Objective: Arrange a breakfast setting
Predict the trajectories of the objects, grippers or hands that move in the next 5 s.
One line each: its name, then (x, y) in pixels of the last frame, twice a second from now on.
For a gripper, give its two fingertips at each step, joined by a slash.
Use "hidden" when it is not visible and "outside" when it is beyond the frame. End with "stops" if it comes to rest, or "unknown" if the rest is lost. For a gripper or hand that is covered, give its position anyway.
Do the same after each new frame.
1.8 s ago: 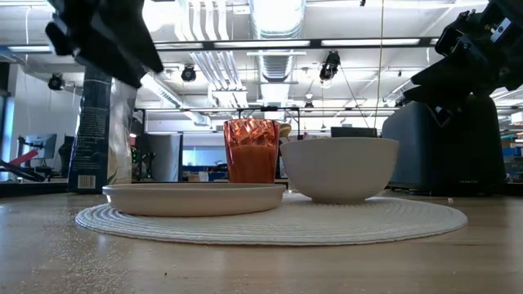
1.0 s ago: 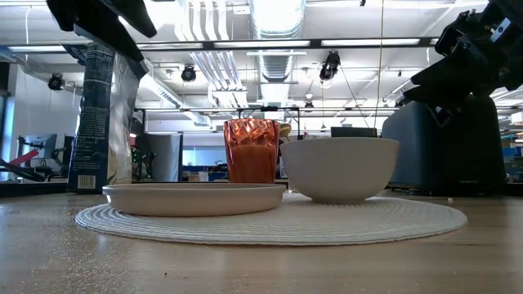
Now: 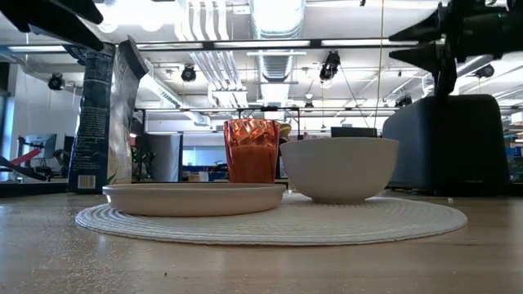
robot's left gripper: (103, 47)/(102, 22) (106, 60)/(101, 33) (107, 66)/(102, 40) (108, 70)/(105, 47) (103, 71)/(95, 47) (101, 73)/(93, 48) (101, 75)/(92, 51) stops
robot's right gripper: (386, 45)/(387, 57) (365, 5)/(367, 17) (424, 37)/(435, 42) (434, 58)/(454, 62) (430, 75)/(448, 74) (419, 88)/(435, 85) (419, 98)/(435, 95) (421, 103)/(434, 100) (419, 102)/(428, 100) (420, 102)/(426, 101) (417, 97)/(420, 96)

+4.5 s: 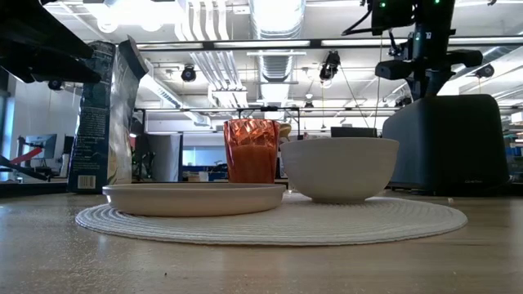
slice of toast: hidden hidden hidden (404, 72) (341, 63) (283, 62) (250, 91) (216, 121) (205, 127) (205, 128) (204, 140)
robot's left gripper: (99, 77)/(91, 54) (99, 77)/(91, 54) (99, 78)/(91, 53) (100, 75)/(92, 47) (100, 75)/(92, 46) (95, 79)/(83, 47) (87, 77)/(66, 36) (81, 74)/(50, 27) stops
robot's right gripper: (420, 102)/(426, 101) (417, 97)/(420, 96) (412, 75)/(414, 75) (409, 52)/(411, 52) (343, 25)/(344, 27) (279, 35)/(280, 38) (231, 47)/(233, 50) (213, 89)/(215, 92) (209, 95)/(211, 98) stops

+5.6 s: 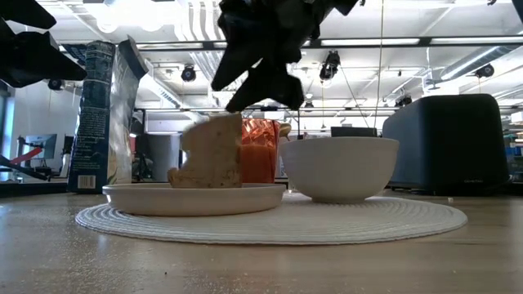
robot's left gripper: (83, 73)/(49, 25) (93, 68)/(70, 23) (105, 67)/(91, 35) (108, 60)/(95, 29) (110, 26)/outside (112, 6)/outside (111, 8)/outside stops
robot's right gripper: (218, 88)/(229, 105) (309, 87)/(318, 93) (434, 50)/(443, 55) outside outside outside outside outside outside outside outside

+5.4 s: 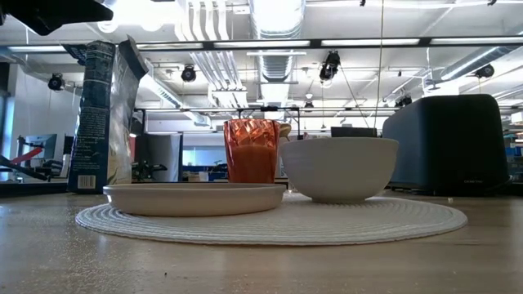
robot's right gripper: outside outside outside outside outside outside outside outside (326, 52)/(334, 80) (318, 134)/(331, 143) (319, 144)/(333, 153)

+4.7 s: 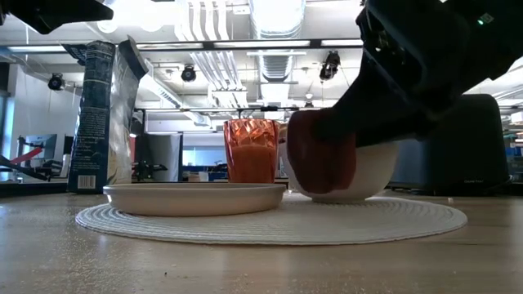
red apple: (321, 150) (325, 163) (330, 167) (337, 169) stops
robot's right gripper: (320, 135)/(332, 144) (321, 147)/(335, 156) (328, 156)/(345, 167) (332, 112)/(343, 129) (313, 31)/(326, 56) (301, 69)/(317, 81) (303, 97)/(320, 107) (280, 113)/(296, 120) (284, 132)/(300, 132) (285, 136)/(300, 136) (289, 136)/(300, 135)

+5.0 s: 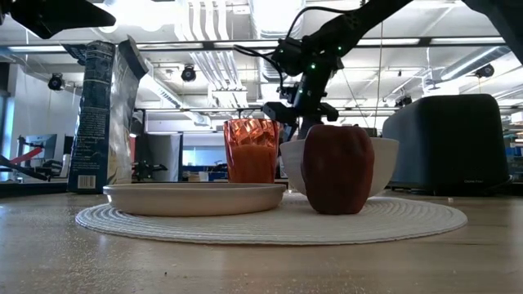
metal spoon: (292, 147) (292, 147) (293, 149) (294, 143) (292, 98) (278, 28) hidden hidden hidden hidden hidden
robot's left gripper: (113, 18)/outside (113, 18)/outside (118, 22)/outside (120, 24)/outside (137, 9)/outside outside outside outside outside outside outside
robot's right gripper: (289, 136)/(300, 135) (293, 138)/(300, 137) (292, 141)/(297, 141) (293, 137)/(293, 137) (284, 84)/(285, 84) outside outside outside outside stops

